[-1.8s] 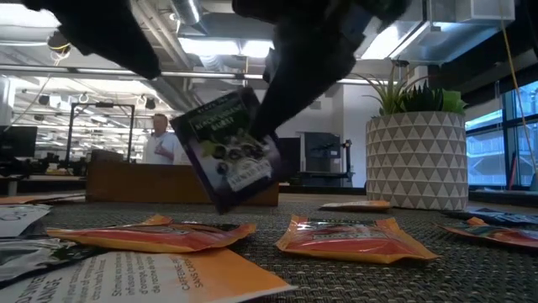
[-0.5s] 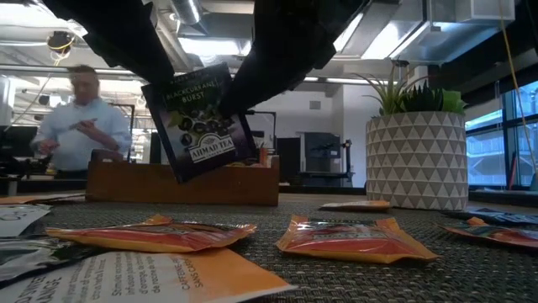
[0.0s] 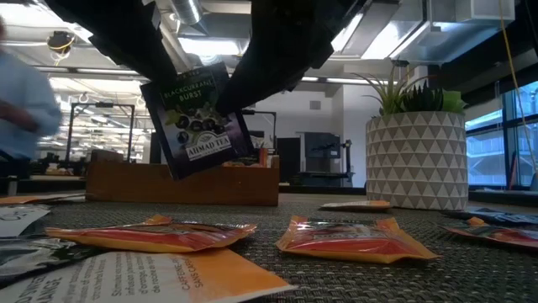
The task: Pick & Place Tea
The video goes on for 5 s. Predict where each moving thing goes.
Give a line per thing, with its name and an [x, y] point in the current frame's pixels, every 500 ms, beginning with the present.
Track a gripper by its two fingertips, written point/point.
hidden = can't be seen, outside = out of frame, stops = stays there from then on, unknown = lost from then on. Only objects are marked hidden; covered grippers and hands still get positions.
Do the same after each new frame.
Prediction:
dark purple tea packet: [198, 120] [187, 111] [193, 120] [156, 78] [153, 107] [150, 135] [147, 155] [145, 161] [144, 166] stops
robot's left gripper: [177, 88]/[174, 81] [175, 89]/[175, 89] [181, 99]/[181, 99] [149, 61]/[149, 61] [140, 90]/[140, 90] [147, 124]/[147, 124] [148, 136]/[147, 136] [150, 136]/[149, 136] [170, 107]/[169, 108] [211, 28]/[208, 22] outside
robot's right gripper: [220, 112]/[220, 112] [210, 102]/[211, 102] [269, 101]/[266, 107] [340, 39]/[331, 51] [324, 63]/[318, 71] [321, 60]/[316, 69] [320, 59]/[316, 69] [320, 58]/[316, 69] [318, 56]/[316, 68] [309, 44]/[308, 57] [301, 29]/[299, 44]

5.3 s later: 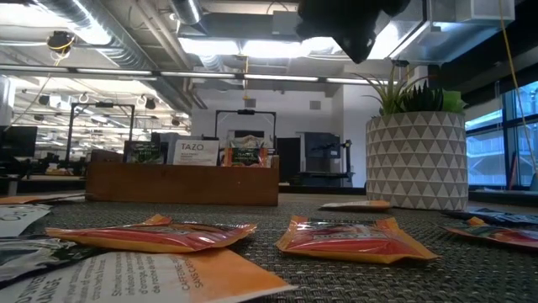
orange and red tea packet: [153, 236] [158, 237] [163, 238] [168, 239] [178, 236] [188, 233] [196, 202] [204, 151] [212, 100] [223, 97] [236, 126]
white and orange Tazo tea packet: [130, 279] [130, 279] [130, 279] [130, 279] [132, 275] [134, 271] [135, 269] stops
orange and red tea packet: [351, 240] [351, 240] [351, 240] [351, 240] [356, 239] [361, 238] stops
robot's left gripper: outside [246, 58]/[231, 40] [143, 221]/[96, 232] [130, 274]/[85, 300] [146, 266]/[110, 290] [168, 253]/[142, 274] [178, 245]/[158, 263] [169, 208]/[143, 218] outside outside outside
robot's right gripper: [299, 18]/[297, 34] [302, 4]/[292, 36] [253, 119]/[259, 153] [245, 172]/[261, 201] [252, 198]/[270, 223] [246, 209]/[264, 234] [256, 224]/[262, 232] [253, 208]/[253, 209] [249, 85]/[250, 85] [250, 86]/[250, 86] [266, 128]/[266, 128]

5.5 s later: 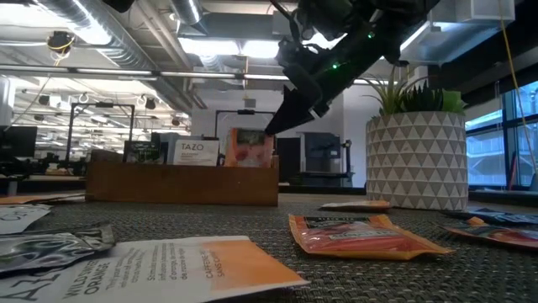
orange and red tea packet: [249, 155] [248, 163] [247, 172] stops
white and orange Tazo tea packet: [139, 269] [139, 269] [139, 269] [139, 269] [139, 269] [139, 269] [139, 269] [139, 269] [150, 267] [167, 263] [190, 251]
robot's left gripper: outside outside outside [260, 54]/[261, 42] [268, 66]/[268, 56] [242, 57]/[233, 36] [117, 20]/outside [69, 174]/outside outside outside [133, 278]/[96, 290]
robot's right gripper: [267, 133]/[267, 133] [256, 122]/[259, 123] [247, 62]/[247, 68] [246, 57]/[248, 64] [221, 37]/[224, 46] [224, 52]/[224, 64] [285, 57]/[280, 71] [318, 39]/[311, 59] [291, 118]/[290, 159] [265, 116]/[279, 165] [265, 213]/[289, 250]

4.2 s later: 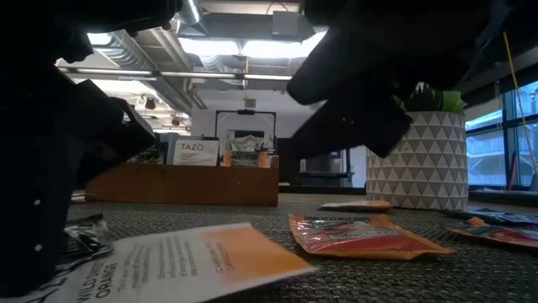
white and orange Tazo tea packet: [158, 266] [172, 261] [201, 245] [208, 240] [206, 215] [296, 25] hidden hidden hidden hidden hidden
orange and red tea packet: [361, 237] [361, 237] [346, 236] [343, 236] [361, 243] stops
robot's left gripper: outside [87, 300]/outside [145, 274]/[116, 284] [139, 278]/[106, 288] [153, 188]/[110, 168] outside outside outside outside outside outside
robot's right gripper: [286, 107]/[288, 158] [266, 163]/[286, 206] [248, 214]/[275, 254] [258, 233]/[266, 246] [259, 202]/[260, 204] [304, 42]/[305, 45] outside outside outside outside outside

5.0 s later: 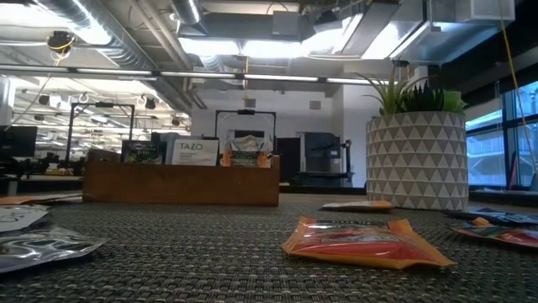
white and orange Tazo tea packet: hidden hidden [355, 67] [358, 58] [361, 49] [354, 40] [345, 30] [289, 44] [241, 61] [203, 85] [165, 108]
robot's left gripper: outside outside [325, 69]/[325, 69] [346, 37]/[346, 37] [334, 53]/[334, 53] [332, 57]/[335, 48] outside outside outside outside outside
robot's right gripper: outside outside outside [342, 0]/[331, 34] [337, 9]/[336, 13] [333, 14]/[332, 15] outside outside [259, 6]/[259, 7] [205, 15]/[205, 16] [177, 85]/[177, 85]

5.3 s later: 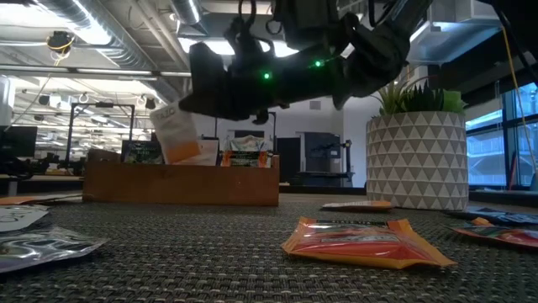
white and orange Tazo tea packet: [175, 132] [188, 154] [193, 167] [191, 173] [190, 177] [191, 172] stops
robot's left gripper: outside outside outside outside outside outside outside outside outside [109, 85]/[57, 39] [99, 159]/[47, 142]
robot's right gripper: [182, 106]/[182, 106] [190, 120]/[191, 121] [201, 115]/[211, 115] [184, 140]/[190, 136] [195, 153]/[201, 148] [204, 151]/[210, 147] [208, 139]/[215, 135] [200, 117]/[208, 115] [184, 93]/[188, 92] [189, 76]/[196, 88] [191, 80]/[201, 99]

